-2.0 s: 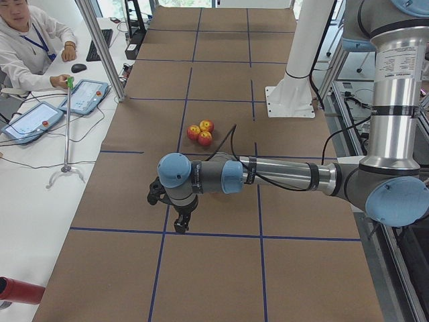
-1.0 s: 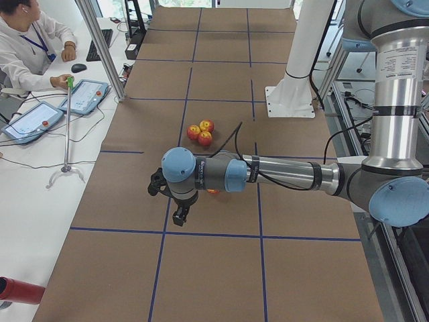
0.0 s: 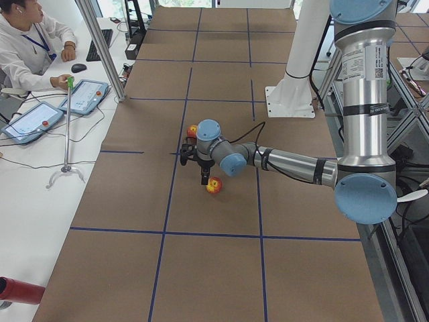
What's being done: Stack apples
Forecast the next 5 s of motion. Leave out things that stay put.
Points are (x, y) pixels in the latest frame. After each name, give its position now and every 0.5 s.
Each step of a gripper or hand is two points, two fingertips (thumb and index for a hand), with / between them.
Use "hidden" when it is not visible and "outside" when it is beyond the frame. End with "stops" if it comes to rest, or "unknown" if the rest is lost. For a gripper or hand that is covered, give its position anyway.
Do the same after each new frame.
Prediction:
red and yellow apple: (214, 185) (214, 185) (214, 185) (214, 185) (214, 180) (214, 161) (214, 143) (210, 135) (207, 127) (204, 120) (203, 122)
black robot gripper: (204, 184)/(206, 175) (212, 188)/(212, 178) (214, 191)/(215, 181) (213, 194)/(213, 183) (212, 190)/(212, 179) (211, 171)/(212, 160) (210, 152)/(212, 142) (207, 144)/(208, 134) (203, 136)/(205, 127) (200, 129)/(202, 120) (199, 130)/(201, 121)
seated person's left hand (as seen in image): (68, 77)/(72, 80) (68, 77)/(72, 80) (52, 63)/(57, 65) (24, 37)/(29, 39) (7, 20)/(10, 21) (18, 25)/(14, 23) (29, 30)/(17, 25) (30, 25)/(21, 19) (31, 20)/(26, 13) (33, 16)/(31, 8) (40, 16)/(39, 8)
seated person's right hand (as seen in image): (64, 56)/(66, 61) (64, 56)/(66, 61) (59, 53)/(61, 59) (50, 49)/(52, 55) (42, 43)/(43, 49) (35, 36)/(32, 39) (28, 28)/(21, 30) (33, 23)/(28, 21) (38, 19)/(36, 13) (44, 15)/(42, 5) (48, 16)/(46, 5)

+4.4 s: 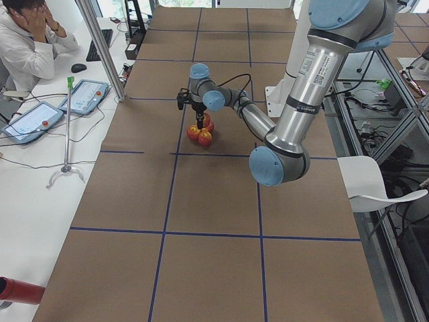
black robot gripper: (200, 129)/(202, 120) (199, 130)/(201, 121) (198, 131)/(200, 122) (198, 132)/(199, 123) (198, 134)/(199, 123) (198, 131)/(199, 122) (188, 138)/(190, 129) (184, 159)/(187, 150) (191, 196)/(193, 187) (197, 228)/(199, 218) (199, 228)/(202, 219)
seated person's left hand (as seen in image): (32, 16)/(30, 8) (39, 16)/(38, 8) (47, 16)/(46, 8) (52, 16)/(54, 9) (44, 21)/(57, 19) (42, 24)/(49, 19) (43, 24)/(47, 17) (44, 23)/(49, 16) (44, 24)/(53, 15) stops
seated person's right hand (as seen in image): (43, 15)/(42, 5) (47, 15)/(46, 5) (52, 16)/(50, 5) (55, 18)/(52, 7) (51, 24)/(44, 23) (49, 23)/(40, 20) (49, 22)/(40, 16) (50, 22)/(39, 14) (50, 23)/(38, 16) stops

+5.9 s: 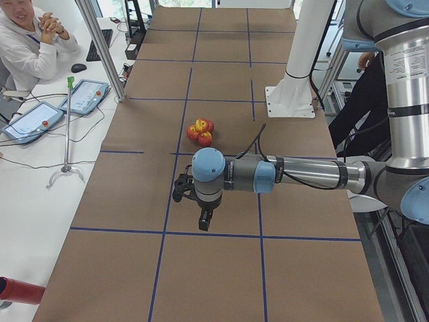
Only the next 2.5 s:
black robot gripper: (203, 230)/(205, 221) (198, 228)/(200, 219) (192, 226)/(195, 217) (195, 230)/(197, 221) (198, 234)/(200, 224) (200, 237)/(202, 227)
seated person's left hand (as seen in image): (44, 24)/(55, 19) (43, 25)/(54, 20) (42, 26)/(53, 21) (43, 29)/(54, 26) (43, 32)/(54, 31) (44, 35)/(55, 36)

